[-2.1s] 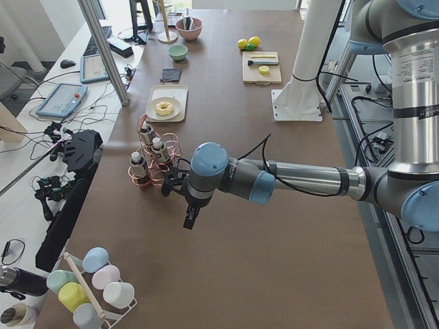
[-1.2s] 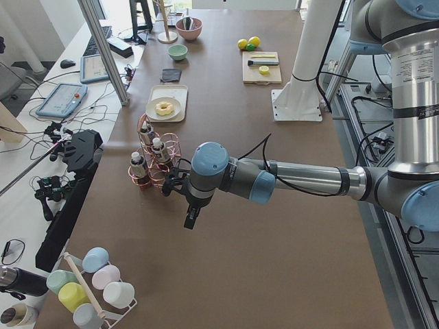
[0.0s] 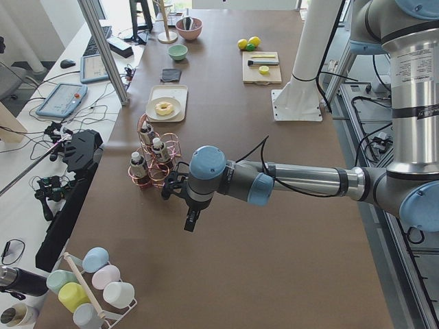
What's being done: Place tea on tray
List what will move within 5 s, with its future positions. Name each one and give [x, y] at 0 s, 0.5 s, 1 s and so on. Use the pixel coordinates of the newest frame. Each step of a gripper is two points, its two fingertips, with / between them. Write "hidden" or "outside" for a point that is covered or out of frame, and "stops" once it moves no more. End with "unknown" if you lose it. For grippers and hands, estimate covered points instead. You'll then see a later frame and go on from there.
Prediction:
tea bottle with white cap: [162, 154] [162, 154] [162, 154] [162, 154] [162, 154] [162, 154] [162, 154] [162, 154] [162, 154] [163, 143] [164, 133]
robot's left gripper: [190, 227]/[198, 203] [191, 228]/[198, 204] [192, 222]/[199, 199] [190, 210]/[197, 187] [177, 166]/[183, 148] [164, 149]/[171, 134] [160, 148]/[167, 134] [156, 149]/[163, 137] [154, 148]/[159, 138] [152, 145]/[155, 140] [145, 130]/[148, 124]

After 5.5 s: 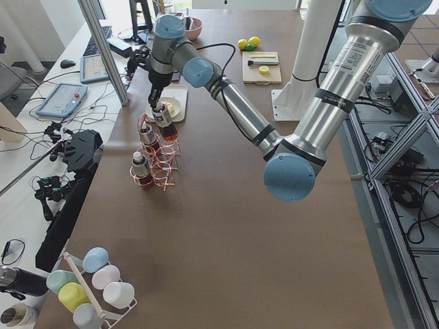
tea bottle with white cap: [165, 123] [184, 111] [203, 100] [222, 89] [223, 91] stops
robot's left gripper: [153, 108]/[156, 102] [184, 85]/[185, 80] [210, 78]/[210, 74] [218, 76]/[218, 72] [221, 79]/[221, 75] [222, 80]/[222, 77] [222, 81]/[222, 77] [221, 80]/[222, 70] [211, 86]/[213, 74] [199, 113]/[204, 100] [188, 142]/[195, 128]
robot's right gripper: [224, 4]/outside [224, 5]/outside [222, 4]/outside [223, 5]/[219, 1] [222, 5]/[218, 1] [221, 4]/[217, 0] [216, 8]/[213, 5] [211, 18]/[210, 14] [217, 42]/[219, 37] [221, 56]/[224, 50] [223, 69]/[226, 61]

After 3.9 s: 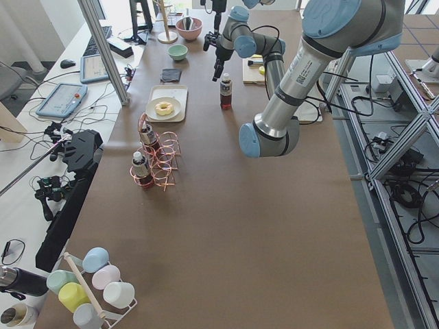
tea bottle with white cap: [226, 93] [226, 93] [226, 93] [226, 93] [226, 93] [226, 93] [226, 93] [226, 93] [224, 90] [215, 83] [198, 76]
robot's left gripper: [214, 82]/[215, 70] [203, 104]/[207, 91] [190, 137]/[197, 123] [186, 146]/[194, 131] [185, 146]/[193, 132] [184, 147]/[192, 132] [184, 146]/[192, 132] [184, 146]/[192, 132] [184, 145]/[192, 130] [186, 143]/[194, 128] [193, 153]/[200, 135]
robot's right gripper: [215, 37]/[216, 32] [221, 52]/[223, 46] [223, 66]/[225, 59] [221, 74]/[222, 66] [221, 79]/[221, 70] [222, 79]/[222, 75] [223, 79]/[223, 76] [223, 80]/[223, 74] [223, 79]/[223, 75] [213, 71]/[213, 67] [191, 59]/[191, 55]

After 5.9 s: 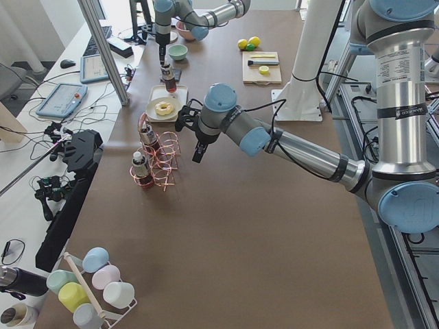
robot's left gripper: [196, 160]/[204, 140] [196, 160]/[204, 140] [196, 160]/[204, 141] [196, 163]/[204, 143] [192, 180]/[202, 161] [190, 207]/[200, 187] [193, 209]/[201, 189] [193, 217]/[201, 195] [192, 238]/[202, 214] [191, 243]/[201, 219] [190, 243]/[200, 219]
robot's right gripper: [161, 64]/[162, 61] [161, 66]/[161, 63] [161, 68]/[161, 63] [160, 62]/[161, 53] [172, 39]/[172, 31] [199, 14]/[195, 8] [217, 6]/outside [224, 5]/outside stops

